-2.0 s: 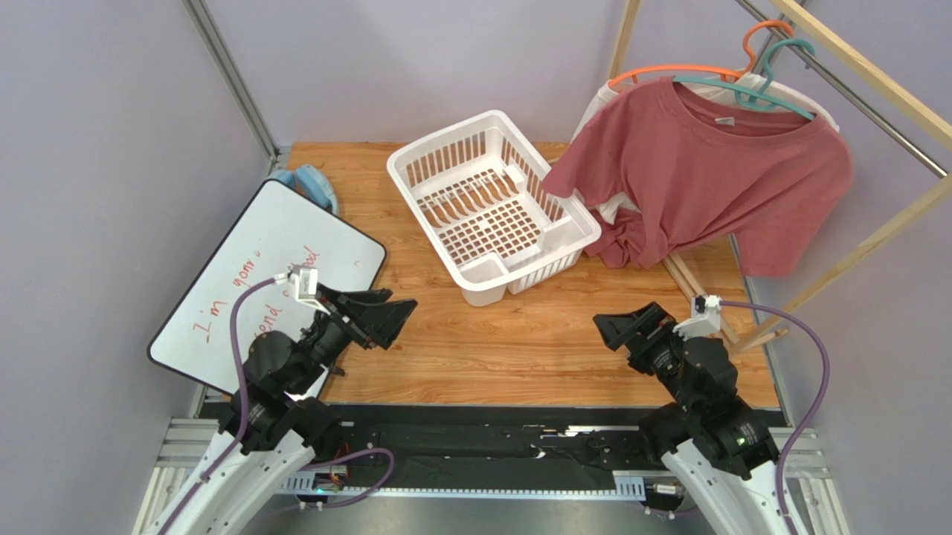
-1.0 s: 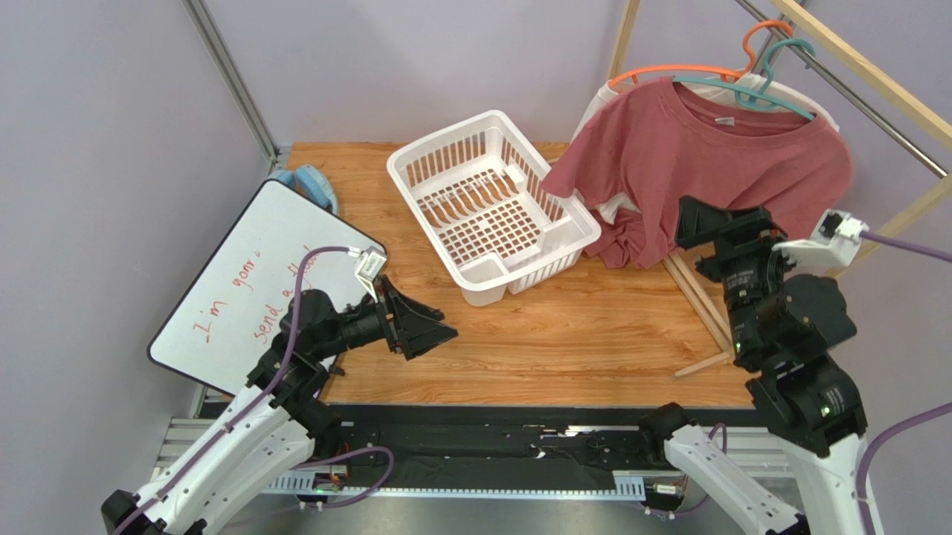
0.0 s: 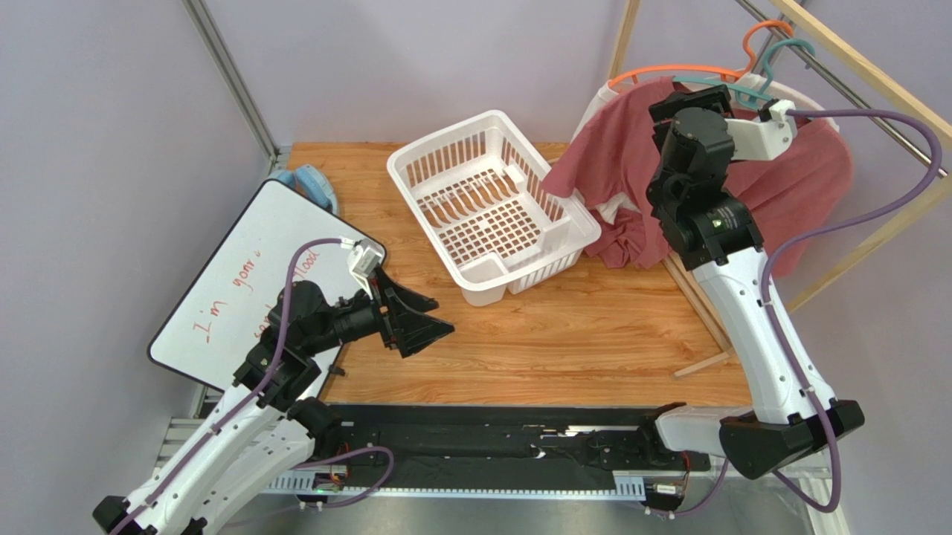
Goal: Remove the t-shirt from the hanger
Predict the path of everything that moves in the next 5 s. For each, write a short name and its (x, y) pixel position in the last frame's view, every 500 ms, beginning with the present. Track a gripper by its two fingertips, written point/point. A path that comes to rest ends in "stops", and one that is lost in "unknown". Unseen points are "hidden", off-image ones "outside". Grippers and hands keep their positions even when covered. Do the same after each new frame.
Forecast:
dusty red t-shirt: (702, 172) (702, 172) (705, 169) (704, 170) (704, 172) (704, 172) (704, 172) (705, 174) (705, 174) (712, 177) (725, 180)
teal hanger: (751, 92) (751, 92) (753, 89) (751, 89) (751, 92) (751, 92) (751, 91) (753, 95) (755, 96) (762, 101) (775, 102)
robot's right gripper: (679, 93)/(693, 127) (703, 80)/(711, 112) (716, 84)/(716, 96) (709, 81)/(709, 81) (713, 85)/(713, 96) (711, 69)/(714, 104) (688, 75)/(687, 89) (700, 74)/(699, 87) (701, 80)/(701, 81) (707, 86)/(707, 86) (713, 91)/(713, 91)

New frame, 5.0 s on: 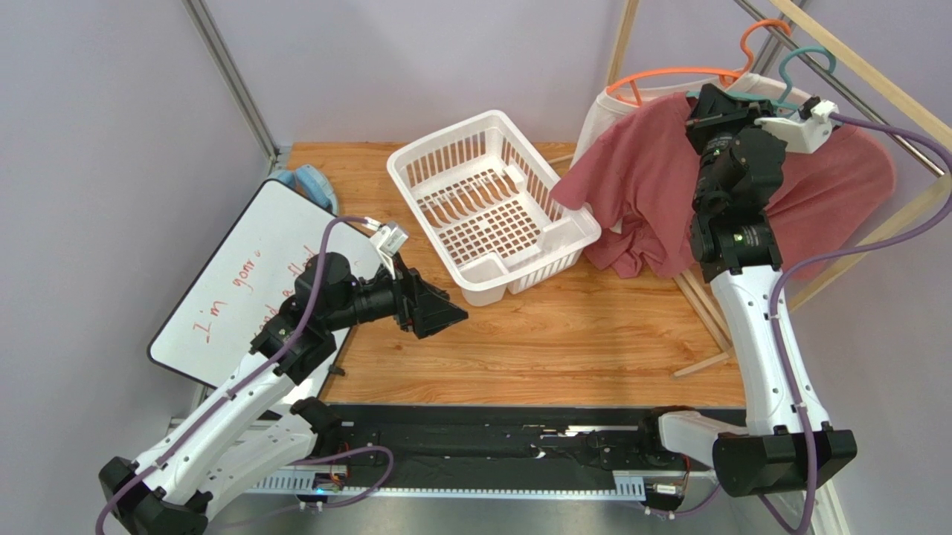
dusty red t-shirt: (723, 180) (758, 189) (776, 197) (772, 227) (678, 269) (630, 301) (612, 308) (600, 311) (580, 320) (566, 325) (563, 326)
teal hanger: (775, 103) (778, 95) (757, 101) (745, 159) (662, 219) (625, 231) (621, 231) (630, 228) (628, 234) (626, 239) (638, 240)
robot's left gripper: (449, 297)/(467, 312) (456, 299)/(473, 311) (460, 299)/(478, 310) (466, 296)/(481, 307) (492, 320)/(503, 341) (535, 322)/(559, 351) (537, 319)/(564, 341) (521, 331)/(521, 331) (506, 330)/(506, 330) (497, 341)/(497, 341) (483, 343)/(483, 343)
robot's right gripper: (712, 90)/(712, 90) (723, 102)/(723, 102) (711, 116)/(711, 116) (704, 178)/(704, 178) (614, 256)/(614, 256) (580, 267)/(580, 267) (577, 265)/(577, 265) (587, 255)/(587, 255) (586, 250)/(587, 250) (605, 235)/(605, 235) (624, 229)/(624, 229)

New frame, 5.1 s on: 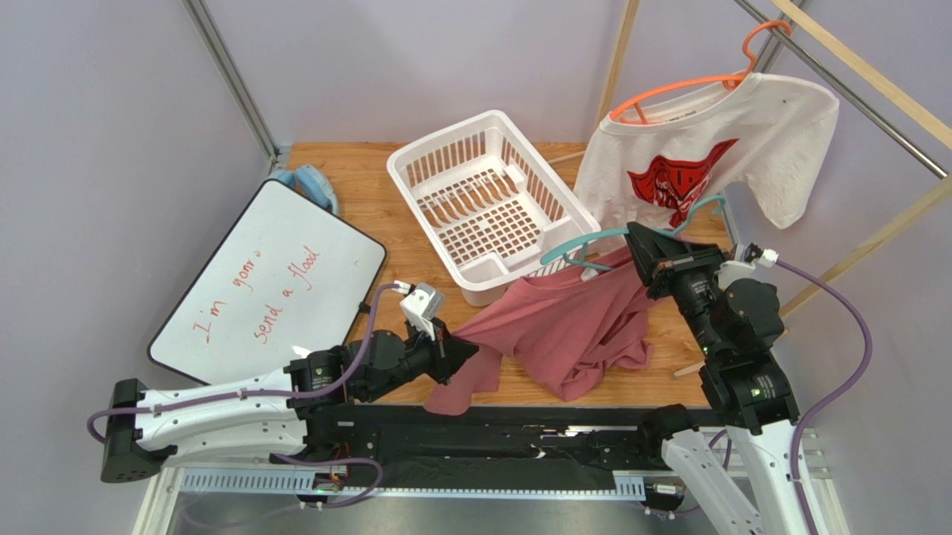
dusty red t-shirt: (564, 327) (582, 319) (592, 326) stops
teal hanger: (643, 239) (622, 236) (619, 236) (657, 222) (717, 196) (721, 157) (758, 135) (784, 128) (798, 127) (798, 131) (783, 139)
robot's left gripper: (477, 345)/(477, 345) (522, 301)/(522, 301) (580, 297)/(580, 297) (561, 326)/(561, 326) (555, 340)/(555, 340) (551, 338)/(551, 338) (545, 340)/(545, 340) stops
robot's right gripper: (630, 226)/(630, 226) (605, 226)/(605, 226) (604, 224)/(604, 224) (630, 224)/(630, 224) (650, 211)/(650, 211) (648, 171)/(648, 171) (684, 135)/(684, 136) (712, 116)/(712, 116) (730, 111)/(730, 112) (736, 112)/(736, 112) (734, 114)/(730, 127)

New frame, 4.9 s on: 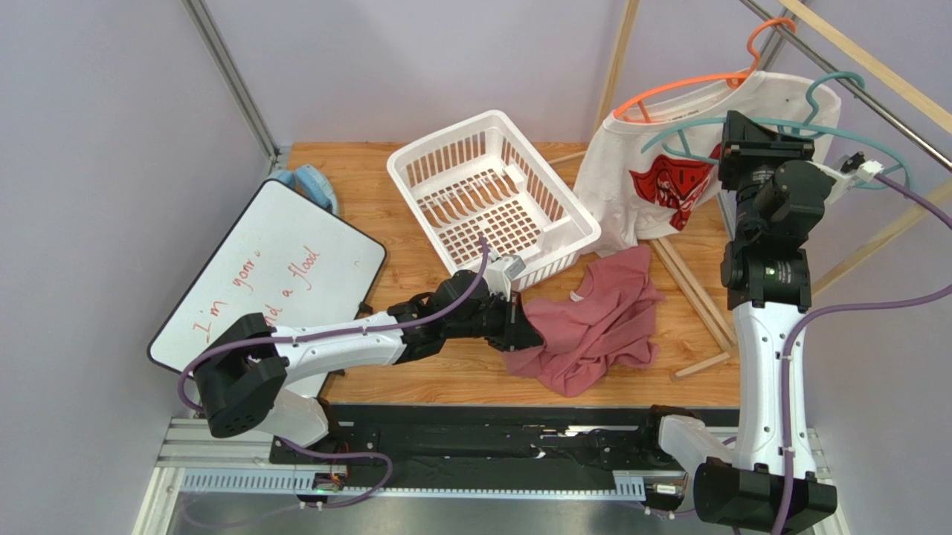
dusty red t-shirt: (591, 327) (591, 327) (584, 327) (562, 332) (534, 346) (533, 351) (531, 349) (530, 349) (525, 345) (533, 343) (513, 327)
teal hanger: (782, 137) (770, 140) (770, 136) (797, 145) (781, 142) (777, 143) (767, 141) (767, 145) (771, 150) stops
robot's left gripper: (542, 341)/(542, 341) (544, 340)/(544, 340) (548, 344)/(548, 344) (476, 292)/(476, 292) (527, 297)/(527, 297) (550, 320)/(579, 337) (470, 304)/(501, 321) (447, 322)/(477, 335) (444, 320)/(473, 331) (433, 314)/(463, 320) (424, 318)/(452, 322)
robot's right gripper: (735, 113)/(733, 121) (711, 137)/(719, 182) (640, 221)/(676, 243) (560, 306)/(599, 307) (590, 299)/(633, 314) (591, 318)/(630, 336) (554, 338)/(587, 358) (543, 335)/(570, 360) (545, 332)/(551, 338) (557, 330)/(557, 330) (526, 311)/(526, 311)

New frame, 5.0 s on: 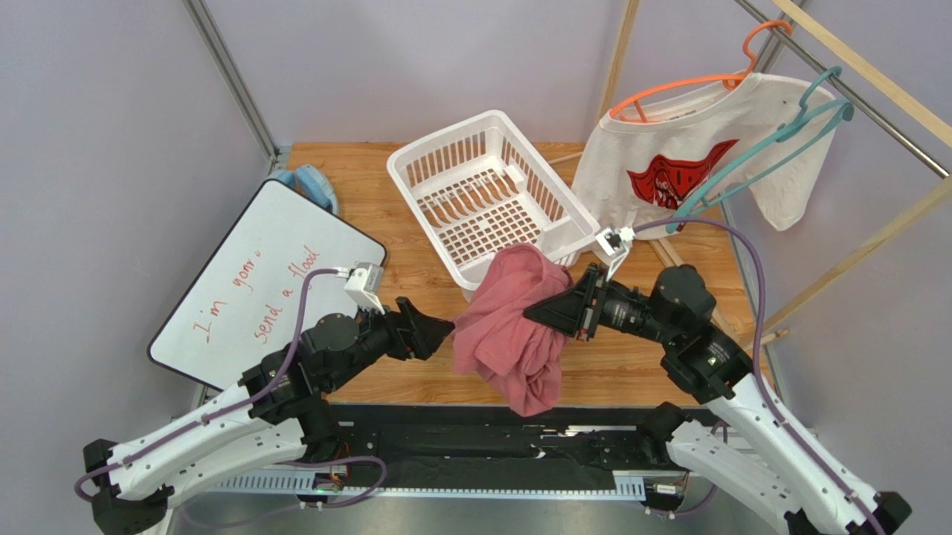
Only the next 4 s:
dusty red t-shirt: (513, 327) (481, 237) (486, 213) (486, 229) (492, 228) stops
robot's left gripper: (424, 318)/(452, 322) (407, 319)/(433, 320) (406, 322)/(433, 324) (406, 324)/(433, 326) (412, 326)/(440, 328) (417, 326)/(445, 328) (423, 328)/(451, 331) (431, 353)/(459, 356) (441, 354)/(464, 360)
robot's right gripper: (526, 311)/(526, 311) (496, 203)/(496, 203) (494, 170)/(495, 170) (496, 203)/(497, 203) (512, 217)/(518, 219) (503, 220)/(538, 216) (496, 247)/(543, 236) (515, 349)/(546, 341) (537, 342)/(560, 348)

